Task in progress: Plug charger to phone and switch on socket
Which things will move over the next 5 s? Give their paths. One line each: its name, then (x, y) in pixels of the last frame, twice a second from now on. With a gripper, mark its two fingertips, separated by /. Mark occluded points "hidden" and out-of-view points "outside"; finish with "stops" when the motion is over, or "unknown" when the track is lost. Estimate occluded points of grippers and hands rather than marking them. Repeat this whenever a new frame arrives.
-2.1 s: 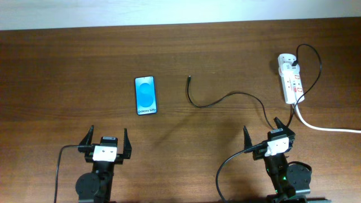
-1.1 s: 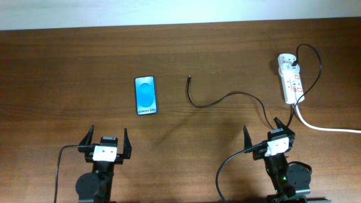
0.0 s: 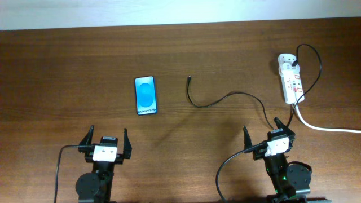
robot's left gripper: (93, 127)/(124, 130) (93, 128)/(124, 130) (93, 122)/(125, 125) (100, 75)/(129, 84) (117, 53)/(143, 58) (129, 78)/(154, 72) (132, 90)/(156, 86) (135, 93)/(155, 90) (135, 99)/(159, 94) (136, 101)/(158, 94) (136, 101)/(156, 94)
robot's right gripper: (245, 126)/(275, 119) (245, 126)/(275, 119) (245, 126)/(275, 118) (249, 115)/(280, 105) (243, 77)/(273, 73) (240, 84)/(268, 81) (240, 86)/(268, 84) stops

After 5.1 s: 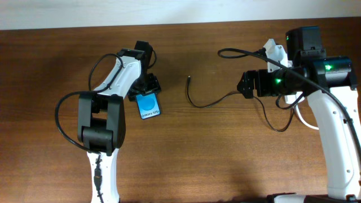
blue-screen Galaxy phone: (147, 99) (144, 99) (143, 98) (144, 98) (144, 98) (144, 79) (142, 67) (140, 66) (143, 68) (146, 69) (153, 70)
robot's left gripper: (137, 101)/(155, 95) (133, 100)/(150, 94) (132, 96)/(152, 89) (133, 101)/(153, 93) (134, 101)/(151, 93) (133, 86)/(150, 76) (128, 71)/(144, 57) (135, 76)/(147, 57) (160, 66)/(164, 42) (145, 78)/(153, 58) (153, 80)/(160, 60)
robot's right gripper: (239, 88)/(267, 86) (238, 87)/(265, 85) (238, 87)/(265, 85) (238, 88)/(265, 86) (238, 88)/(265, 86) (236, 85)/(263, 83) (207, 69)/(225, 73) (180, 68)/(195, 72) (197, 68)/(214, 75) (187, 63)/(201, 68) (167, 69)/(182, 75)

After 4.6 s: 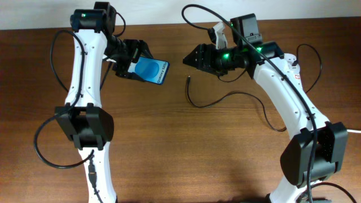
blue-screen Galaxy phone: (147, 69) (154, 71) (161, 72) (187, 71) (218, 54) (219, 41) (207, 40) (195, 38) (179, 41) (160, 47) (142, 53)
robot's left gripper: (144, 79)/(152, 60) (155, 81)/(162, 60) (162, 82)/(170, 62) (162, 85)/(172, 59) (170, 56)/(185, 37) (181, 49)/(190, 29) (186, 40)/(193, 26) (188, 35)/(190, 31) (189, 34)/(189, 34) (175, 38)/(175, 38) (137, 45)/(137, 45)
robot's right gripper: (184, 61)/(197, 66) (169, 68)/(182, 74) (167, 73)/(171, 74) (177, 75)/(178, 75) (236, 52)/(236, 53) (212, 34)/(212, 34) (197, 42)/(197, 42) (190, 40)/(190, 40) (190, 36)/(189, 44) (209, 44)/(217, 62) (186, 75)/(195, 79)

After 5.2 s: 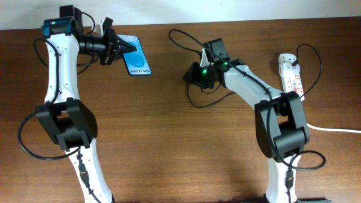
blue-screen Galaxy phone: (134, 55) (134, 57) (138, 57) (150, 54) (164, 47) stops
black charger cable: (255, 98) (255, 98) (256, 98) (255, 101) (243, 101) stops
robot's left gripper: (135, 50)/(135, 49) (135, 51)/(135, 51) (140, 53)/(140, 52) (152, 47)/(152, 47) (167, 38)/(167, 38) stops
robot's right gripper: (183, 78)/(190, 81) (182, 84)/(188, 86) (191, 87)/(192, 87) (204, 91)/(205, 91) (168, 95)/(168, 95) (167, 84)/(167, 84) stops

